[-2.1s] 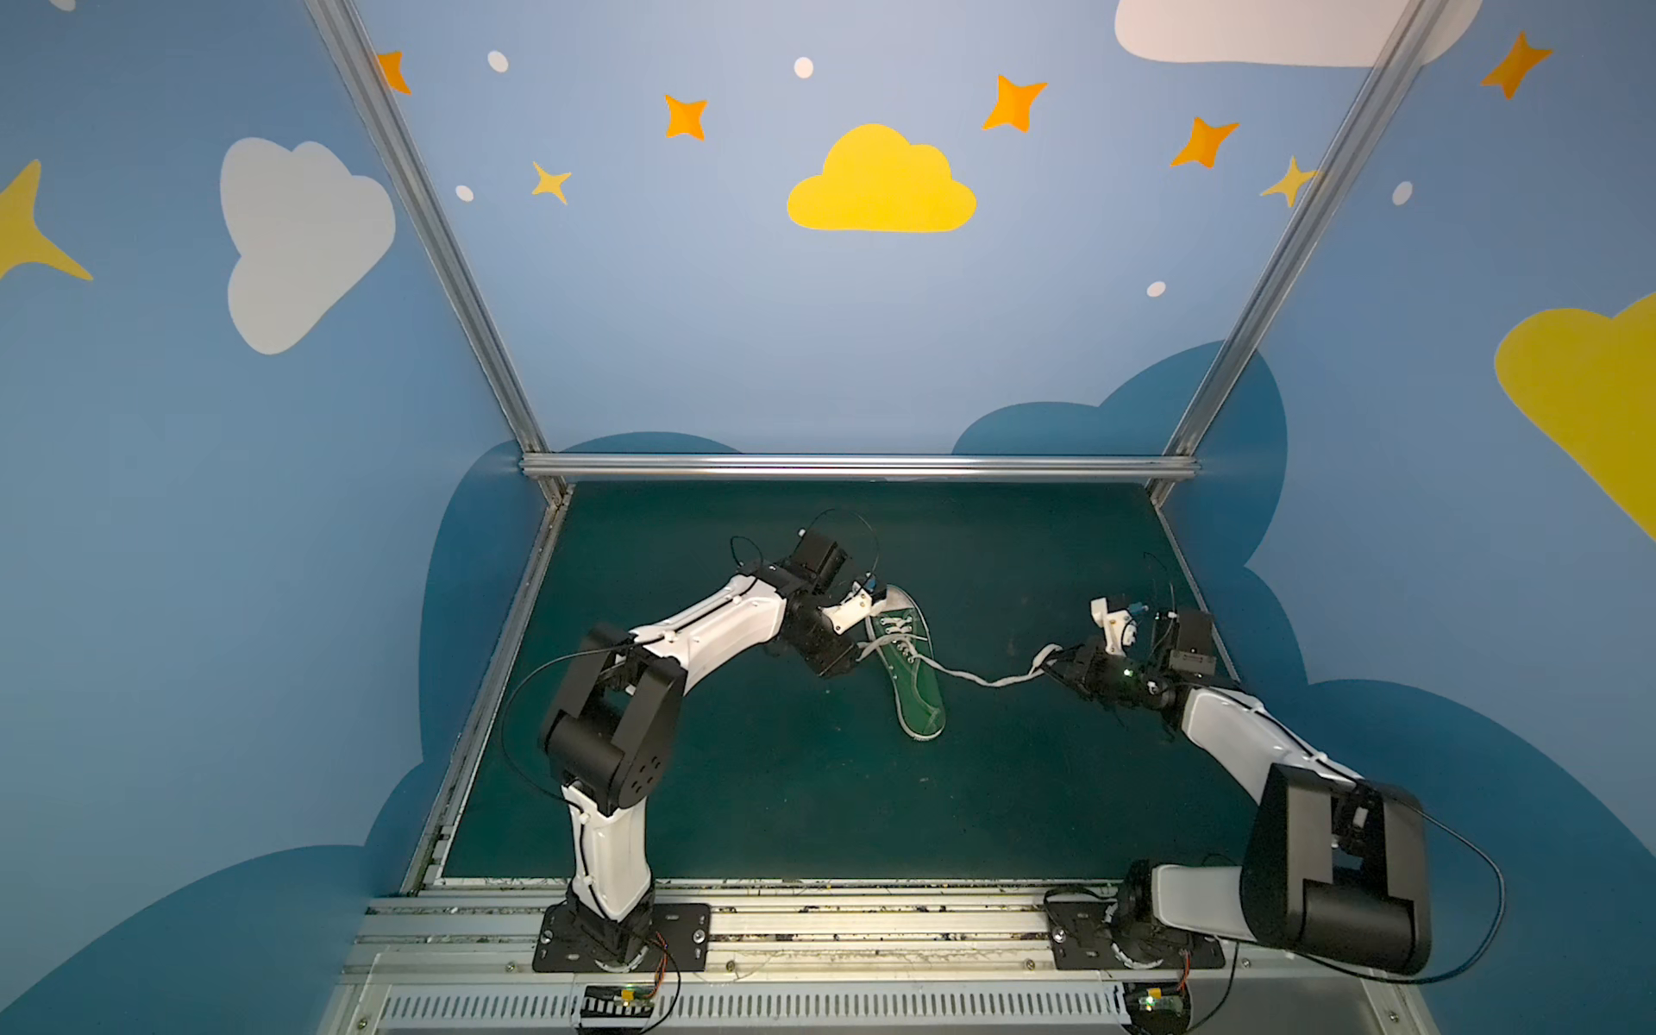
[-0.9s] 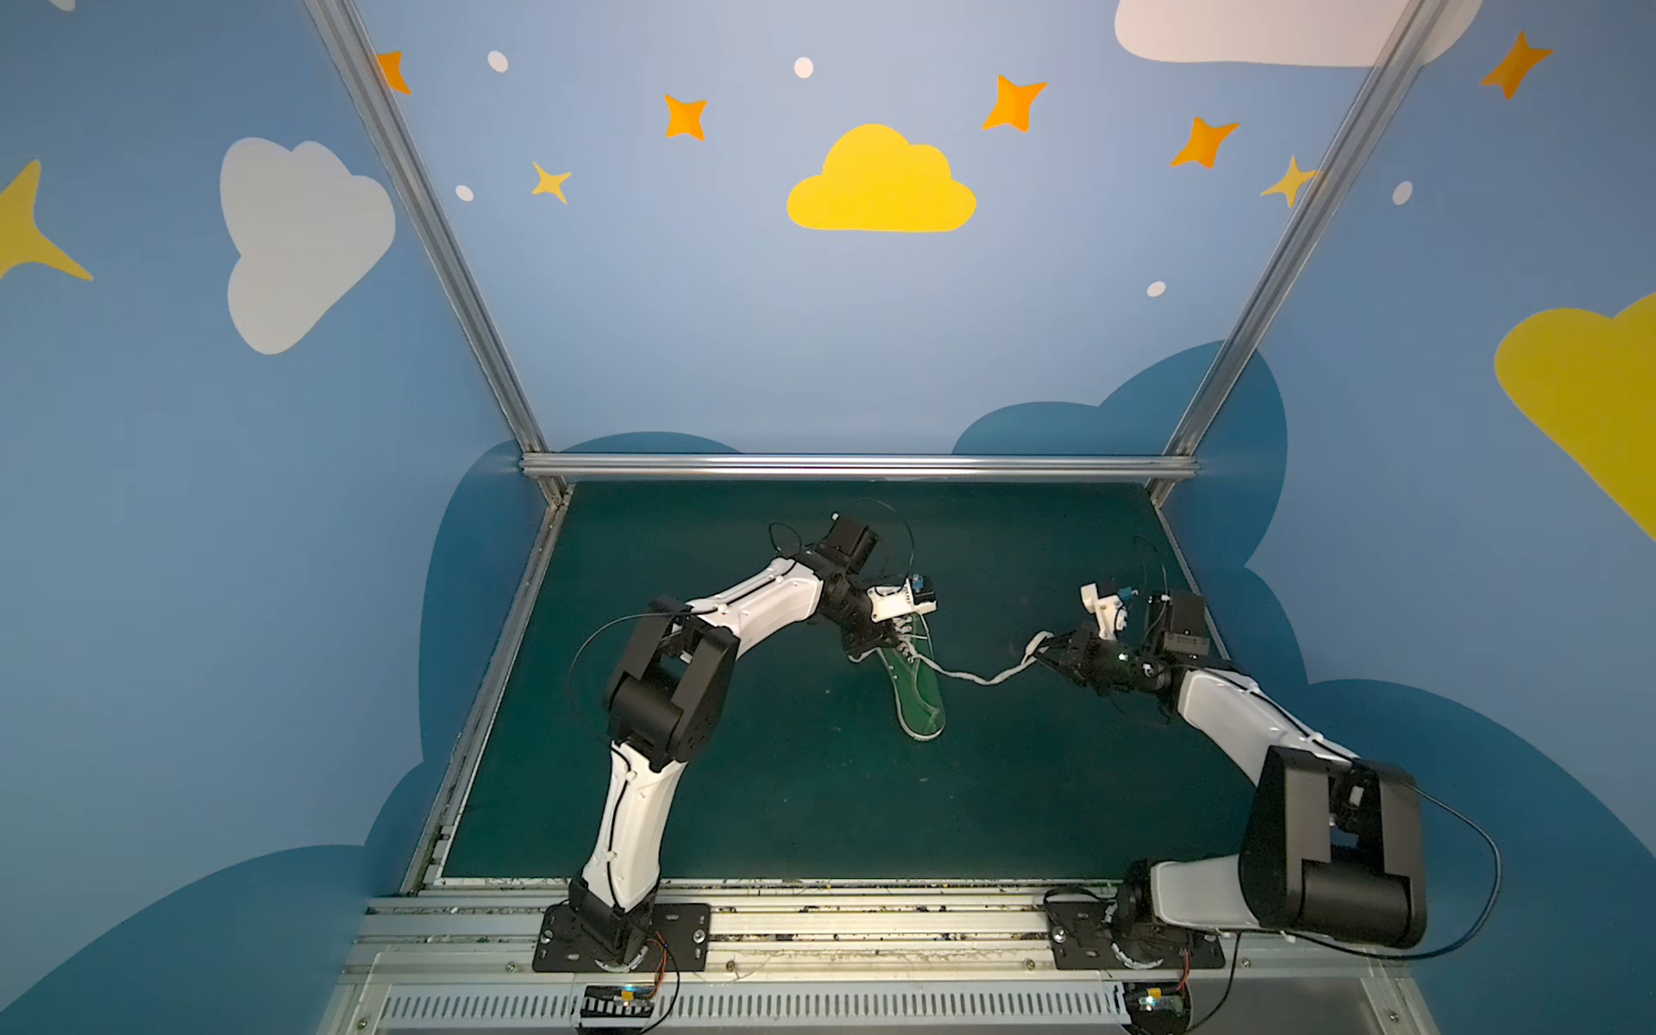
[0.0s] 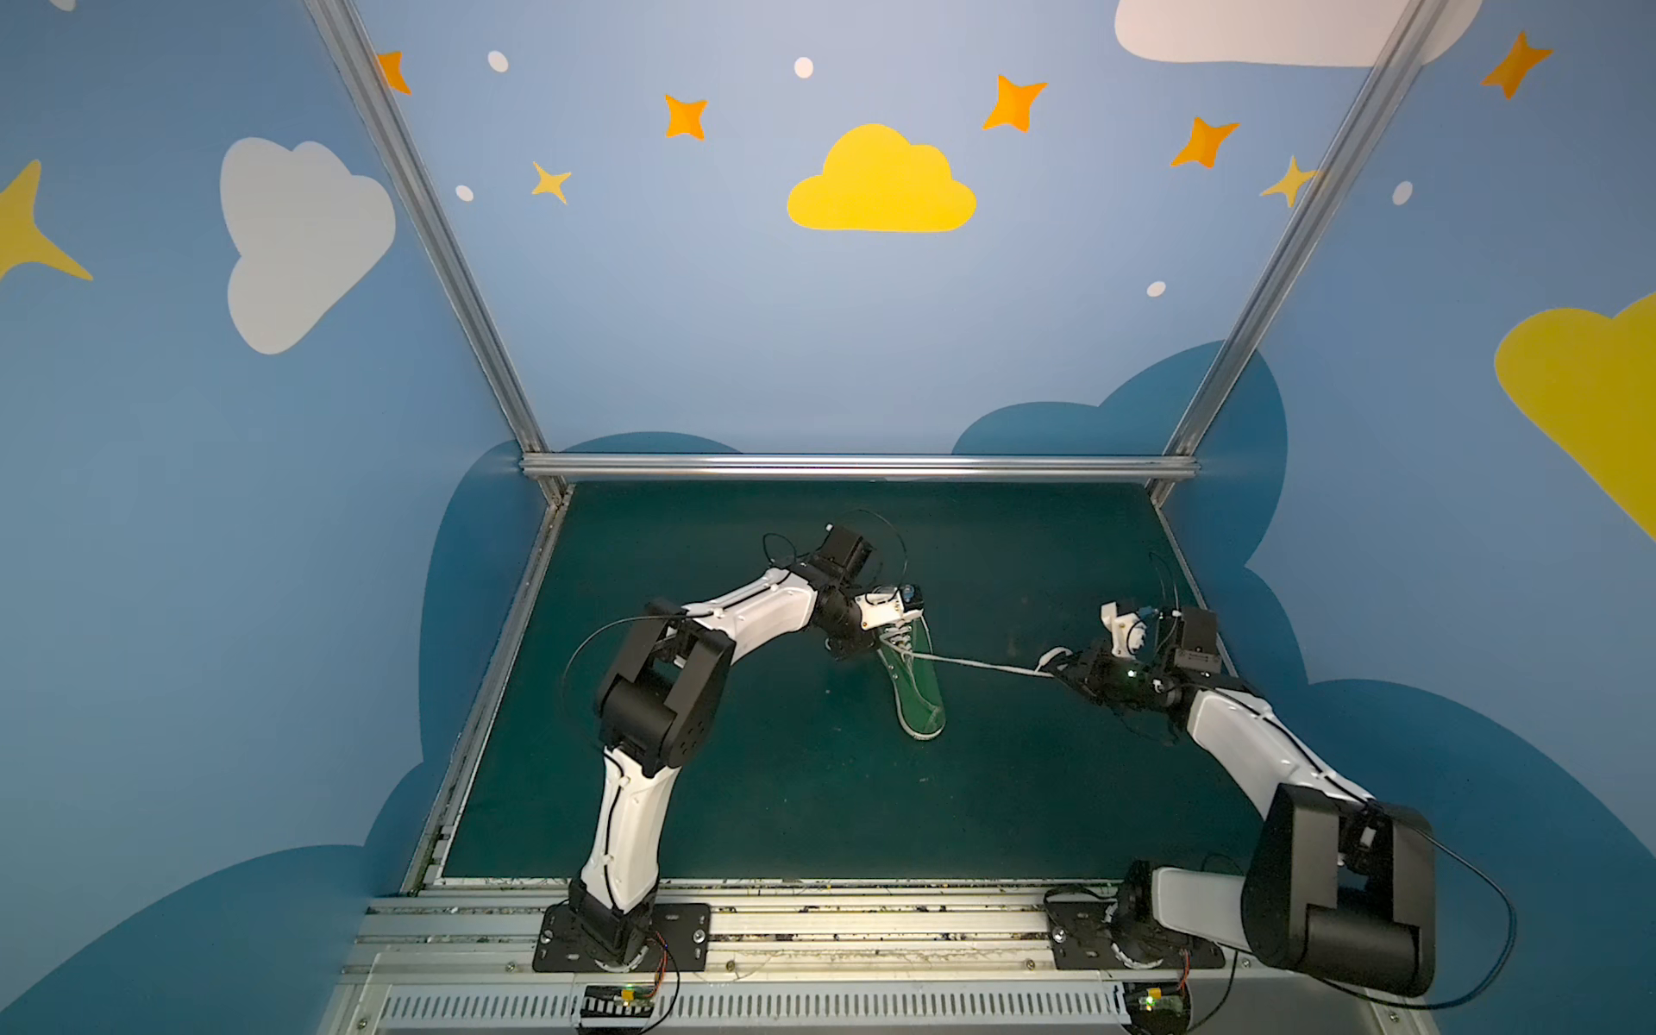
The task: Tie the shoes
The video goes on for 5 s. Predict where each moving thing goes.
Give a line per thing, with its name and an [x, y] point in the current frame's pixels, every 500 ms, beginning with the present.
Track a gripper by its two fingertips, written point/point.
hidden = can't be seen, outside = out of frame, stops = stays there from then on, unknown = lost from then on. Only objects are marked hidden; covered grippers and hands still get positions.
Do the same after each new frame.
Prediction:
left gripper: [862, 649]/[854, 652] [851, 660]/[841, 668] [840, 647]/[830, 655] [842, 653]/[830, 662] [845, 659]/[831, 670] [859, 652]/[846, 663] [876, 642]/[866, 654] [893, 631]/[885, 644] [891, 629]/[883, 641] [883, 628]/[878, 636] [850, 624]/[848, 632]

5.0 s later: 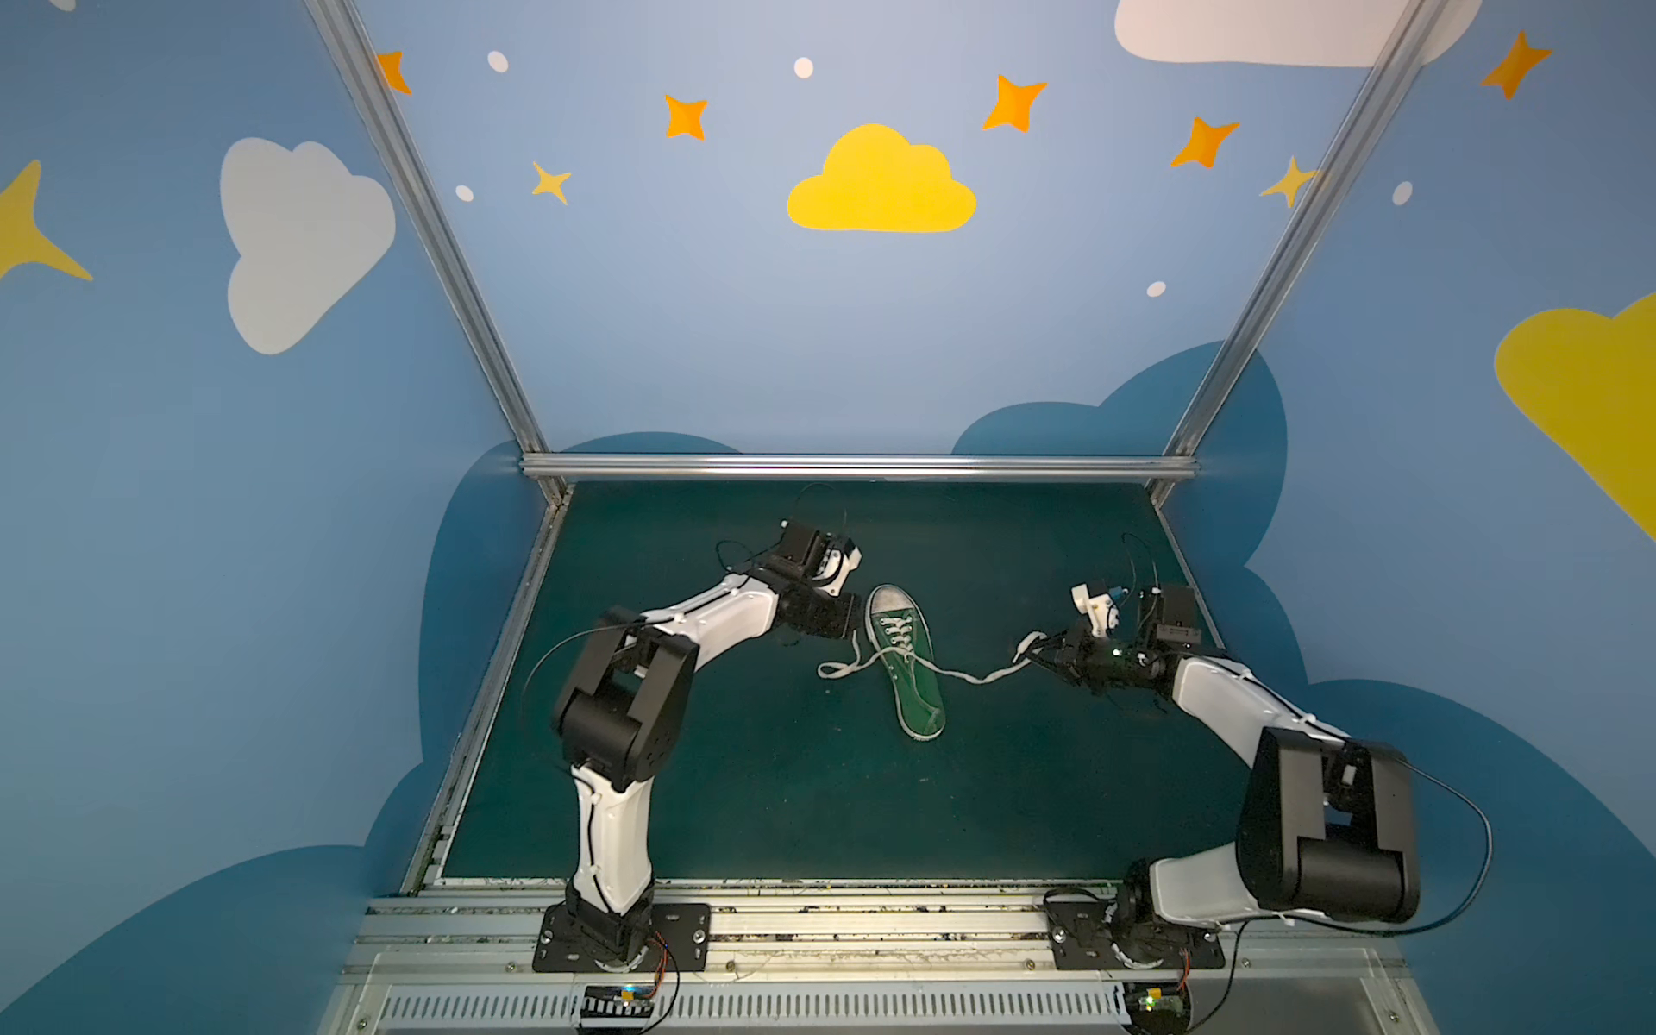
white shoelace: [919, 655] [908, 649] [905, 651] [903, 652] [896, 645] stops
left gripper: [856, 624]/[854, 631] [763, 637]/[763, 644] [746, 648]/[745, 660] [744, 655]/[739, 673] [750, 659]/[745, 680] [753, 657]/[748, 681] [761, 660]/[756, 682] [776, 666]/[771, 686] [830, 692]/[819, 710] [870, 699]/[851, 717] [877, 689]/[858, 707]
right gripper: [1027, 649]/[1027, 655] [1027, 644]/[1027, 649] [1023, 640]/[1023, 645] [1014, 631]/[1014, 636] [944, 581]/[944, 588] [857, 601]/[860, 609] [842, 600]/[848, 608] [836, 600]/[845, 608] [884, 583]/[897, 594] [941, 588]/[956, 602] [964, 603]/[979, 619]

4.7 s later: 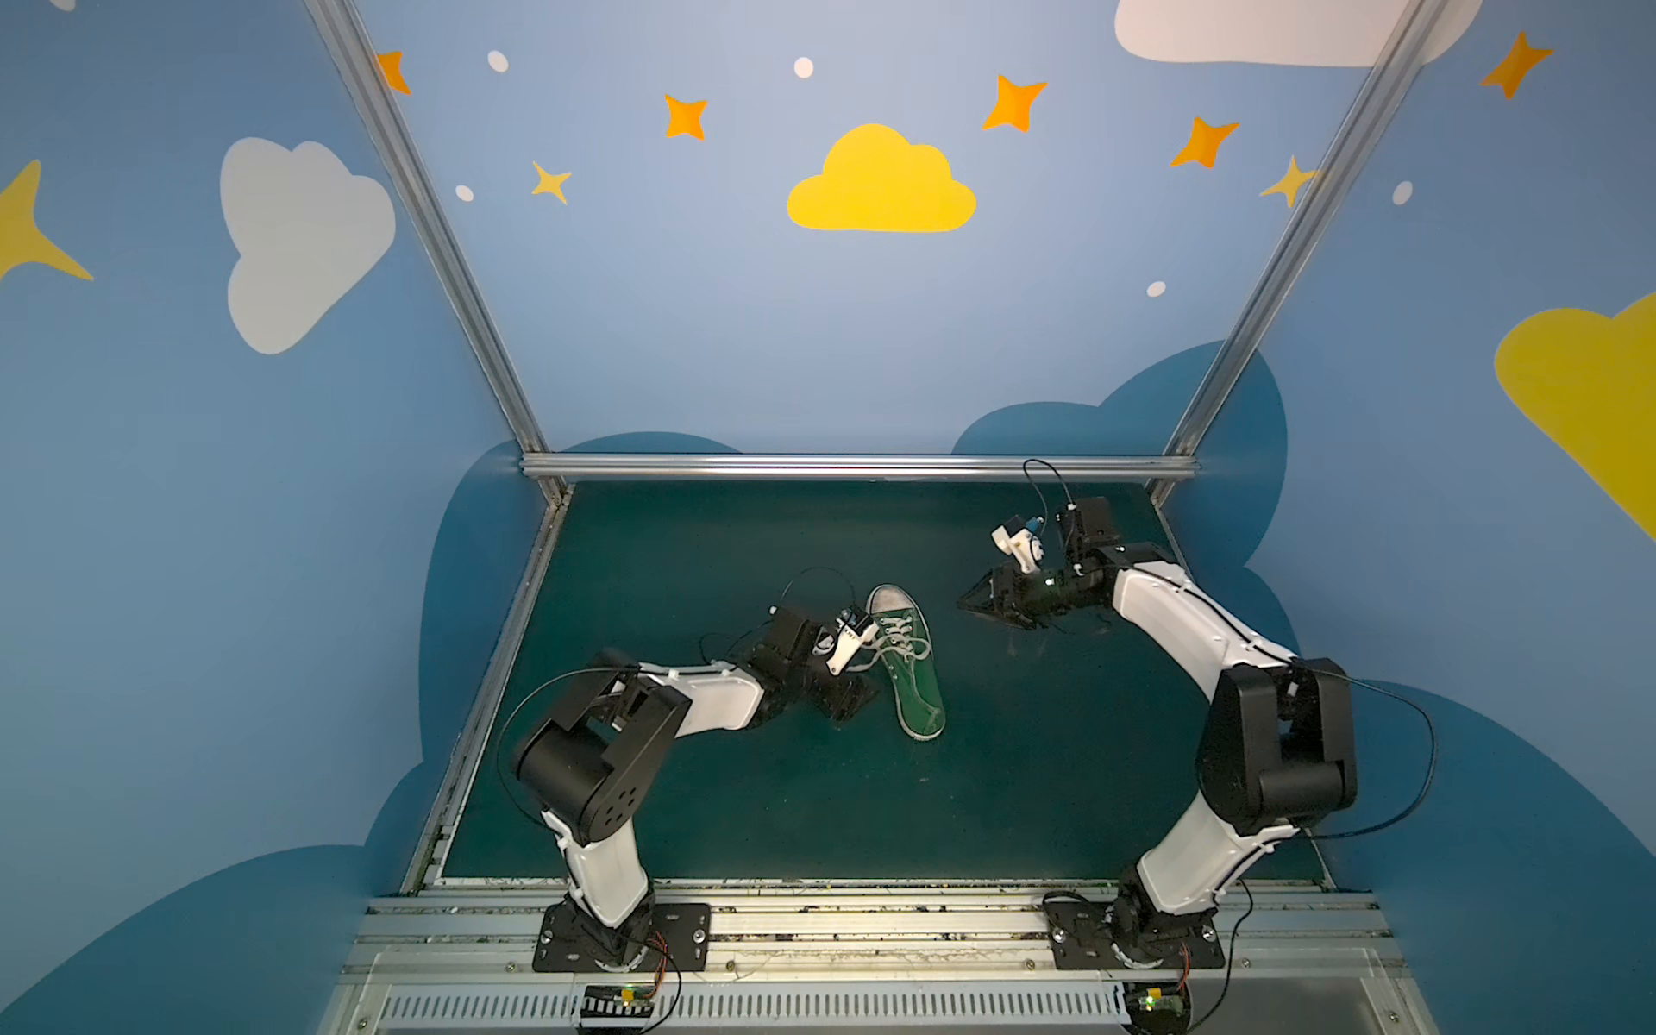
left gripper: [877, 693]/[856, 712] [877, 686]/[859, 704] [868, 684]/[850, 699] [865, 683]/[846, 698] [869, 676]/[852, 692] [888, 643]/[876, 664] [894, 636]/[883, 657] [897, 624]/[891, 641] [904, 621]/[899, 634] [911, 621]/[905, 634] [918, 620]/[910, 633]

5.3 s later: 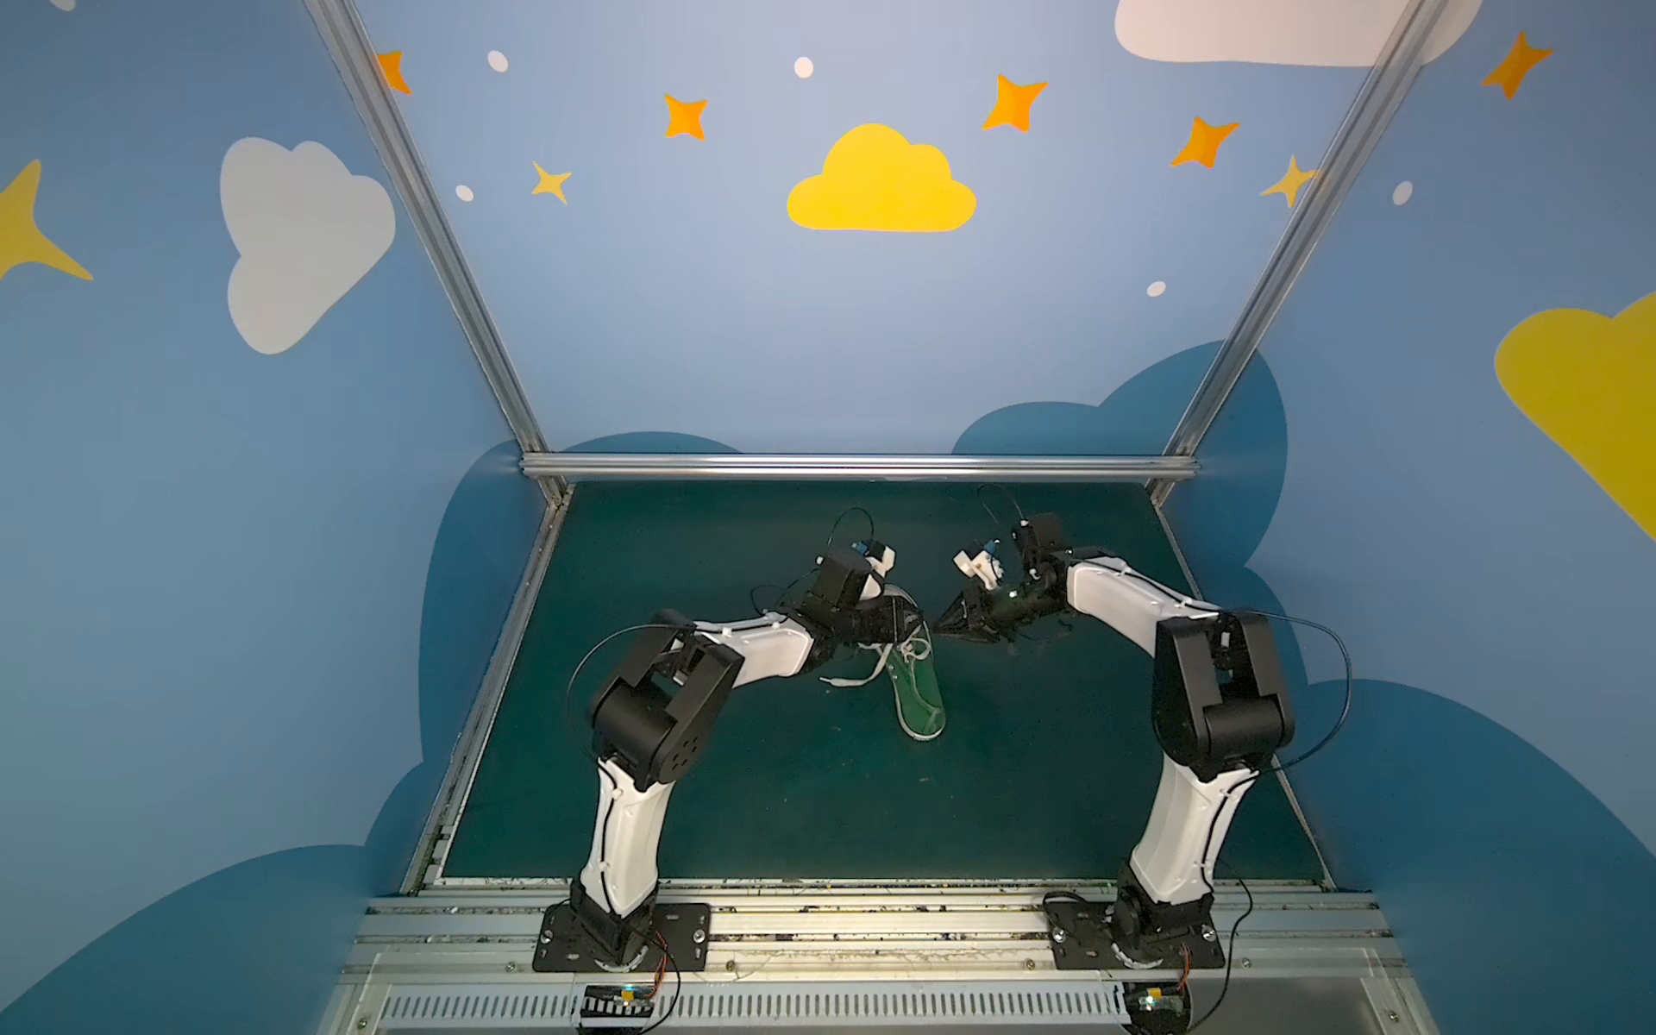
left gripper: [921, 618]/[913, 631] [912, 609]/[902, 624] [884, 624]/[872, 636] [848, 651]/[834, 657] [844, 661]/[828, 664] [851, 662]/[834, 665] [856, 662]/[838, 665] stops

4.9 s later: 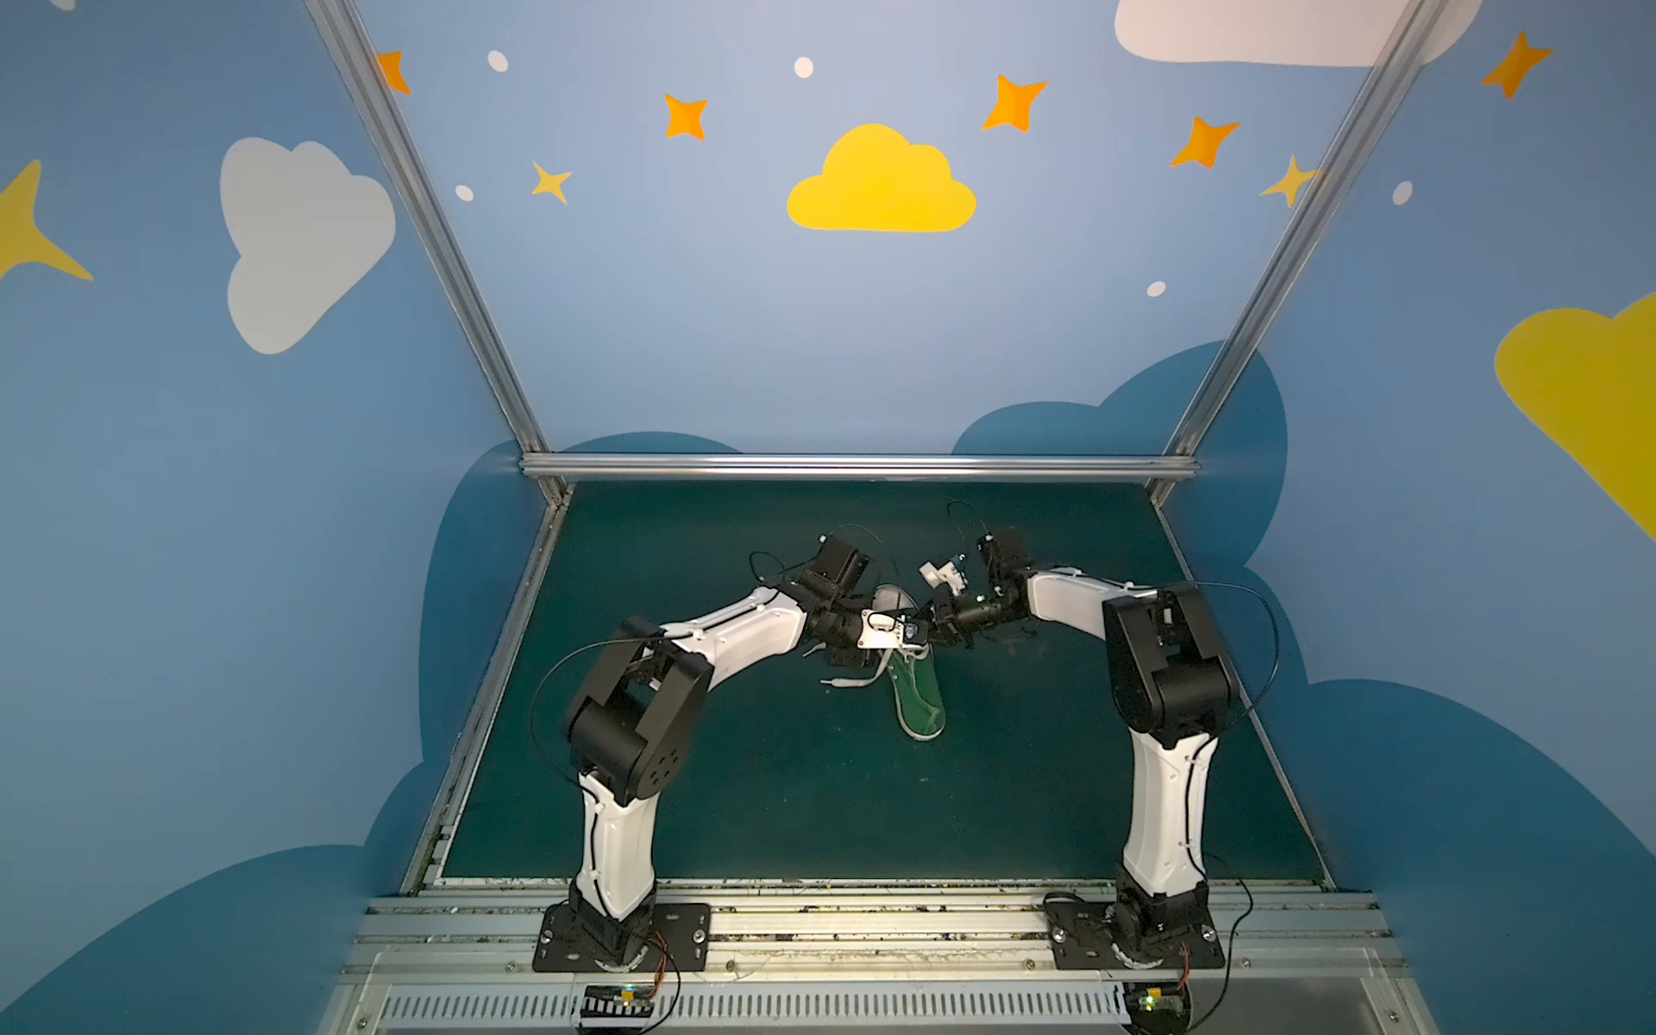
right gripper: [908, 626]/[919, 637] [914, 625]/[923, 635] [922, 625]/[929, 634] [934, 637]/[939, 643] [938, 649]/[943, 654] [934, 648]/[941, 655] stops

